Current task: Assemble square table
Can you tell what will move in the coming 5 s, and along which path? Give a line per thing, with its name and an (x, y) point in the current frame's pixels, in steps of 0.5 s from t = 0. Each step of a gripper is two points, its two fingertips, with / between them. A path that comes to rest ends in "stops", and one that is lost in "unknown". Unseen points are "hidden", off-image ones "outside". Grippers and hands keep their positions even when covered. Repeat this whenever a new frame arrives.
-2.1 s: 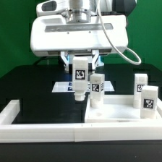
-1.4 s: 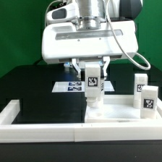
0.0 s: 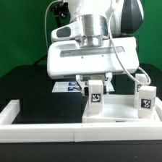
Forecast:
white table leg: (96, 100) (96, 101) (96, 101) (96, 101) (96, 101) (96, 101) (96, 101) (96, 101) (96, 101) (98, 101) (100, 101)
white square tabletop: (122, 110) (122, 110) (122, 110) (122, 110) (122, 110) (122, 110) (122, 110) (122, 110) (123, 109) (124, 109) (127, 109)
gripper: (88, 95)/(101, 94) (88, 98)/(101, 97) (82, 99)/(108, 97) (80, 98)/(110, 96) (80, 84)/(110, 81) (84, 88)/(114, 84) (84, 89)/(114, 83) (80, 91)/(110, 87) (86, 92)/(104, 90) (89, 92)/(102, 90) (94, 92)/(106, 91)

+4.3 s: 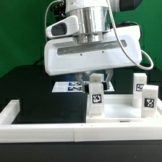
white table leg: (97, 101) (99, 101) (101, 101) stops
white square tabletop: (123, 109) (126, 109) (127, 109) stops
gripper: (89, 92)/(102, 90) (92, 92)/(105, 91) (95, 92)/(105, 91) (98, 92)/(103, 92) (90, 92)/(110, 92) (90, 93)/(118, 92) (88, 94)/(118, 91) (91, 93)/(111, 92) (94, 93)/(108, 92) (94, 92)/(106, 93) (98, 92)/(104, 93)

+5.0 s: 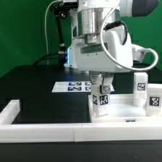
gripper: (98, 92)/(104, 93) (95, 91)/(107, 93) (85, 93)/(112, 94) (86, 94)/(116, 93) (86, 93)/(116, 92) (94, 93)/(108, 93) (96, 93)/(109, 94) (99, 92)/(107, 94) (101, 92)/(106, 94) (94, 92)/(114, 95) (83, 93)/(112, 94)

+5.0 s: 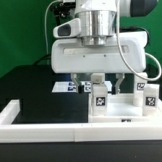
gripper: (83, 93)/(112, 94) (83, 94)/(112, 93) (90, 94)/(104, 94) (91, 94)/(103, 94) (95, 93)/(103, 95) (98, 93)/(102, 96) (94, 92)/(107, 97) (89, 93)/(115, 96) (87, 94)/(116, 94) (93, 94)/(107, 94) (93, 94)/(107, 95)

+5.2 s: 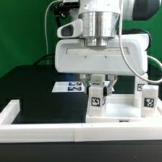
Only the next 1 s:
white table leg: (97, 103) (92, 102) (91, 102)
white square tabletop: (124, 109) (120, 109) (119, 109)
gripper: (92, 94)/(105, 95) (87, 93)/(98, 96) (85, 93)/(100, 96)

